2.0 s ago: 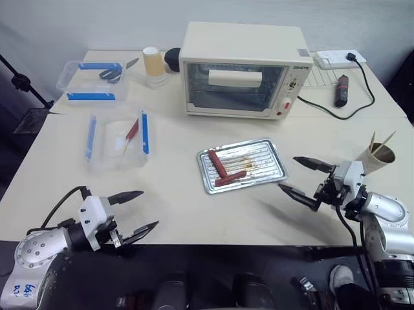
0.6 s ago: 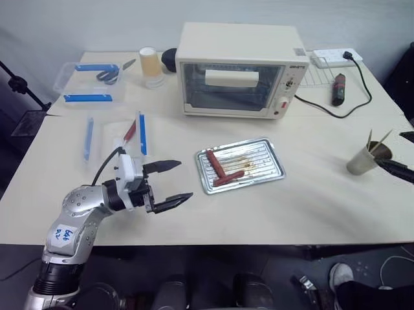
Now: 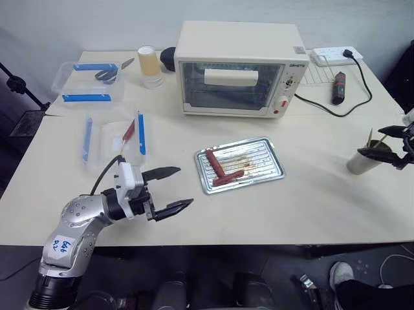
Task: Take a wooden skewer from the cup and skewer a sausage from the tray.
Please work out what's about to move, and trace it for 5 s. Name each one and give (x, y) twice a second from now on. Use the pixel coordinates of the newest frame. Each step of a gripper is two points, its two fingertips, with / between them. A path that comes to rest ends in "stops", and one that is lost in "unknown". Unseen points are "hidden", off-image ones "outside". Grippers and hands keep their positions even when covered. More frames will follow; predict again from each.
wooden skewer: (373, 150) (372, 149) (363, 120) (355, 90) (316, 94) (289, 102) (275, 105) (249, 118) (188, 150) (150, 172) (151, 176)
left gripper: (181, 169)/(194, 200) (181, 168)/(195, 198) (186, 158)/(200, 188) (190, 148)/(205, 178) (215, 126)/(233, 154) (247, 106)/(267, 130) (266, 101)/(277, 114) (247, 118)/(249, 122) (186, 150)/(189, 153) (148, 172)/(151, 175) (149, 176)/(151, 179)
right gripper: (378, 130)/(357, 150) (364, 136)/(360, 139) (364, 100)/(361, 103) (365, 63)/(363, 67) (335, 64)/(332, 67) (311, 72)/(309, 76) (299, 77)/(296, 82) (288, 93)/(287, 103) (272, 130)/(272, 153) (242, 156)/(246, 183) (229, 164)/(232, 182)

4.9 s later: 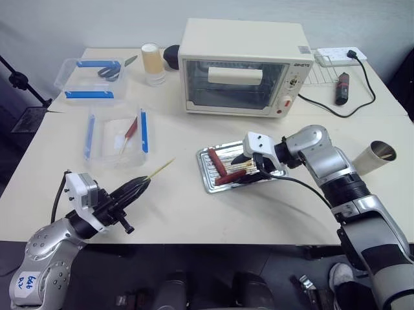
wooden skewer: (150, 176) (153, 176) (155, 173) (157, 171) (179, 189) (190, 192) (192, 192) (194, 192) (195, 192) (190, 191) (189, 191)
left gripper: (148, 176)/(151, 180) (151, 176)/(153, 179) (153, 173)/(156, 176) (154, 171)/(157, 175) (177, 188)/(178, 192) (188, 191)/(189, 195) (191, 191)/(192, 195) (192, 191)/(194, 195) (194, 191)/(195, 195) (189, 190)/(190, 194) (188, 190)/(189, 193)
right gripper: (231, 163)/(234, 182) (223, 169)/(225, 184) (220, 172)/(221, 184) (219, 173)/(220, 184) (224, 172)/(225, 180) (225, 174)/(226, 182) (226, 175)/(226, 184) stops

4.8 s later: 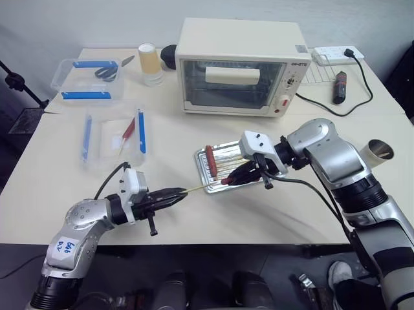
wooden skewer: (188, 191) (190, 191) (192, 192) (194, 192) (197, 191) (199, 191) (206, 187) (215, 182) (209, 182) (192, 183) (156, 162)
red sausage: (237, 178) (237, 177) (237, 177) (238, 177) (238, 177) (239, 177) (243, 176) (247, 174) (238, 174) (219, 174) (180, 144)
left gripper: (187, 189)/(188, 193) (189, 190)/(190, 194) (190, 191)/(191, 195) (192, 191)/(193, 195) (195, 190)/(196, 194) (197, 189)/(199, 193) (205, 185)/(206, 189) (214, 181)/(215, 185) (208, 180)/(209, 184) (191, 181)/(192, 186) (155, 162)/(157, 166)
right gripper: (228, 176)/(228, 185) (228, 176)/(229, 184) (229, 176)/(229, 184) (229, 176)/(229, 184) (229, 176)/(229, 184) (230, 176)/(230, 185) (233, 175)/(233, 183) (237, 173)/(238, 182) (240, 172)/(242, 186) (243, 170)/(249, 195) (252, 161)/(257, 197)

